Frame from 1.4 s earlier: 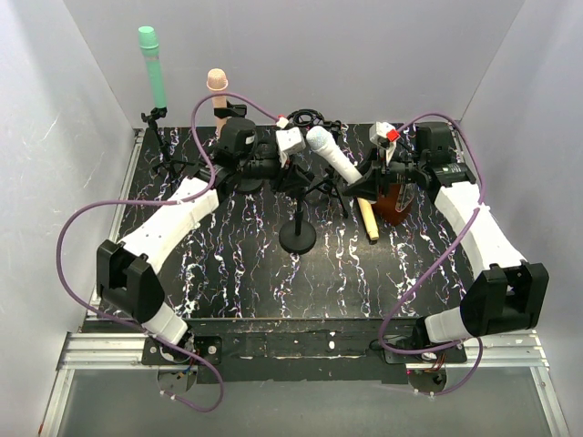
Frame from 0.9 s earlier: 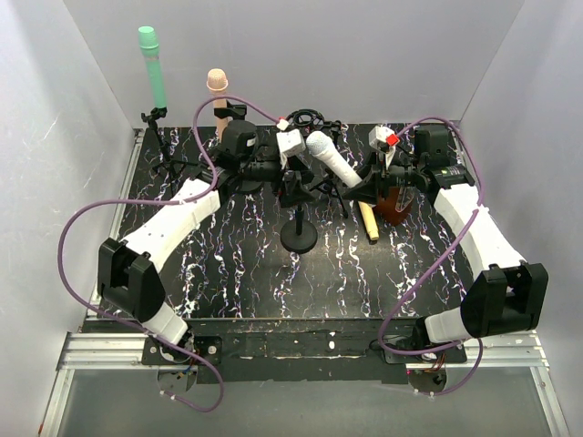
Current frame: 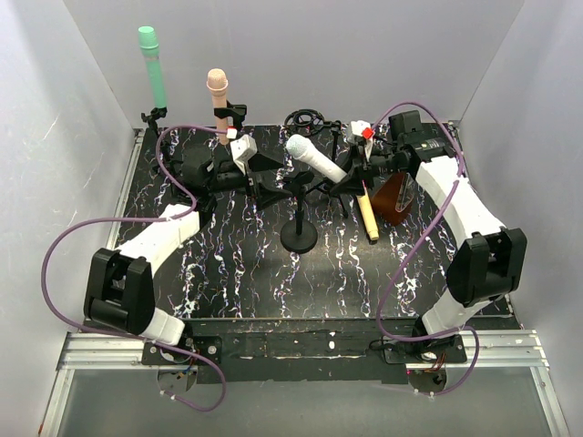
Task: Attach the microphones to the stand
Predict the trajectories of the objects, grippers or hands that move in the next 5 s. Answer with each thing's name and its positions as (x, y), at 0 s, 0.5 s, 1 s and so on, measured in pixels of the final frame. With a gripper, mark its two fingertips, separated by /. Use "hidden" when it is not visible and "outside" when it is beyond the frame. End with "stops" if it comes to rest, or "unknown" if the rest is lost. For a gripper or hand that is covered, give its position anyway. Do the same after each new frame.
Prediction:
white microphone: (322, 164) (320, 166) (317, 167) (314, 171) (312, 178) stops
robot's left gripper: (284, 166)/(292, 193) (288, 171)/(295, 197) (293, 186)/(296, 194) (293, 186)/(295, 194) (293, 186)/(295, 194) (294, 187)/(296, 195) (288, 177)/(297, 200) (274, 185)/(287, 210) (270, 204)/(285, 228) (285, 202)/(303, 225) (297, 188)/(310, 205)
robot's right gripper: (329, 191)/(329, 181) (328, 189)/(327, 180) (326, 192)/(326, 182) (320, 202)/(319, 193) (315, 207)/(313, 197) (322, 207)/(321, 197) (324, 210)/(325, 195) (336, 212)/(337, 190) (362, 240)/(368, 213) (367, 254)/(373, 230) (369, 252)/(374, 228)

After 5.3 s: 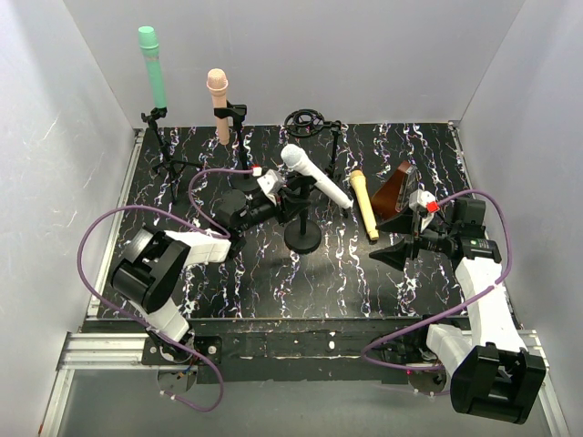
white microphone: (315, 176) (248, 156) (191, 141) (182, 145) (173, 150) stops
black round-base microphone stand: (302, 220) (247, 206) (200, 194) (194, 196) (188, 198) stops
robot's left gripper: (307, 197)/(309, 200) (268, 185)/(270, 186) (186, 173)/(188, 173) (168, 171)/(188, 171) (156, 186)/(188, 180) (174, 211)/(201, 201) (187, 221)/(212, 212) (190, 220)/(215, 212) (191, 220)/(216, 211) stops
robot's right gripper: (369, 252)/(375, 227) (370, 251)/(376, 227) (371, 252)/(377, 227) (372, 251)/(379, 226) (374, 250)/(381, 225) (377, 249)/(386, 225) (385, 243)/(398, 225) (371, 252)/(385, 240) (367, 244)/(383, 236) (363, 228)/(376, 224) (366, 226)/(375, 223)

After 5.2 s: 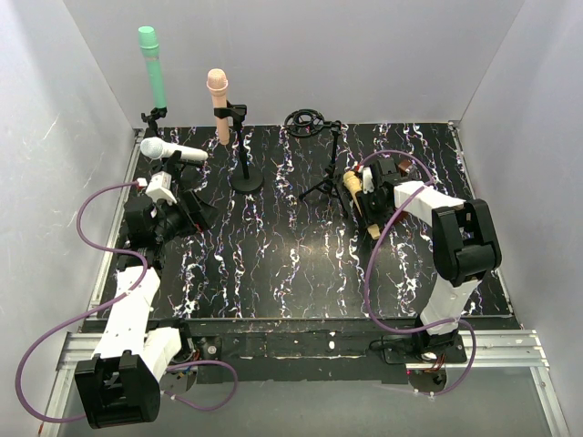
yellow microphone: (362, 204) (366, 204) (370, 206) (364, 218) (353, 224) (346, 226) (307, 171) (282, 118) (287, 102) (291, 87) (296, 81)
robot's left gripper: (197, 216)/(221, 209) (218, 207)/(236, 207) (260, 227)/(268, 227) (305, 228)/(317, 220) (330, 226)/(346, 217) (339, 216)/(345, 210) (319, 203)/(328, 203) (280, 96)/(295, 100) (288, 67)/(303, 71) (286, 49)/(301, 52) (294, 59)/(308, 62)
robot's right gripper: (365, 226)/(374, 223) (365, 230)/(374, 228) (376, 230)/(385, 228) (374, 244)/(382, 240) (362, 251)/(368, 246) (360, 252)/(365, 247) (360, 259)/(368, 242) (366, 260)/(372, 243) stops

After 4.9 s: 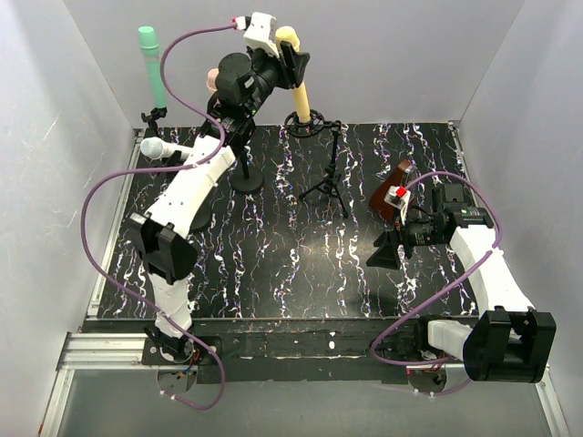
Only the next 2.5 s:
yellow microphone: (295, 75) (300, 103) (304, 132) stops
robot's left gripper: (292, 50)/(306, 53) (300, 92)/(312, 95) (281, 100)/(311, 106) (247, 121)/(279, 129) (227, 212)/(254, 220) (223, 239)/(248, 244)
robot's right gripper: (366, 262)/(373, 245) (366, 262)/(373, 245) (366, 262)/(373, 246) (374, 256)/(384, 240) (397, 223)/(421, 205) (411, 205)/(441, 196)

